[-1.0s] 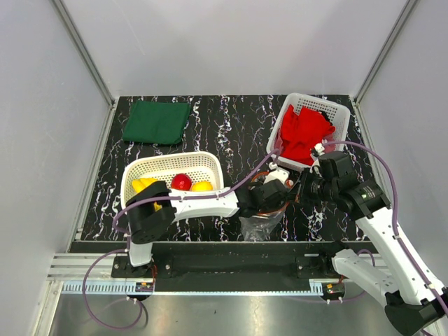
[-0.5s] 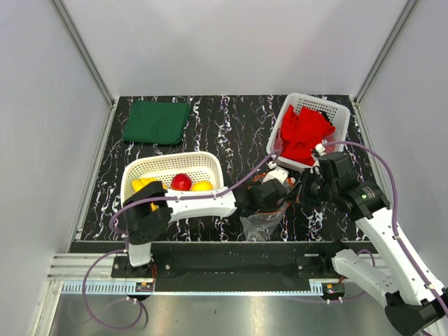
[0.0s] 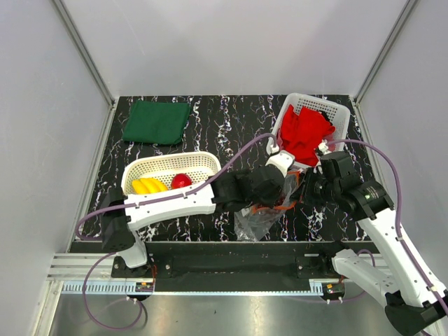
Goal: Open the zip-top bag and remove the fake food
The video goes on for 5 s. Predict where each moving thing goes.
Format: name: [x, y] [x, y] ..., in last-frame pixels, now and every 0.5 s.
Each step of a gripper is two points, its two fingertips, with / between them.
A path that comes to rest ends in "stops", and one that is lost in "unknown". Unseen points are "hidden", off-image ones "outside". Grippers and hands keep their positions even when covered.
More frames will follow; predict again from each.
clear zip-top bag with orange zipper: [266, 207] [267, 200] [261, 191] [272, 201] [279, 200] [280, 200] [283, 199] [303, 210] [291, 204] [279, 202] [276, 200]
bunch of dark red fake grapes: [272, 199] [280, 191] [283, 181] [246, 161] [190, 162] [188, 178] [184, 195] [185, 198] stops
red fake apple: [181, 183] [181, 183] hidden [181, 183] [181, 183] hidden [168, 175] stops
robot's left gripper: [274, 192]/[276, 193] [285, 175]/[287, 176] [284, 162]/[286, 163] [268, 153]/[270, 154] [198, 153]/[200, 153] [177, 180]/[179, 180] [166, 185]/[182, 184] [170, 177]/[191, 178] [181, 177]/[201, 180] [193, 177]/[212, 180] unknown
robot's right gripper: [292, 198]/[292, 198] [292, 196]/[292, 196] [295, 197]/[295, 197] [293, 195]/[293, 195] [305, 197]/[305, 197] [304, 194]/[304, 194] [305, 193]/[305, 193] [316, 192]/[316, 192] [268, 185]/[271, 186] [249, 176]/[269, 181] unknown

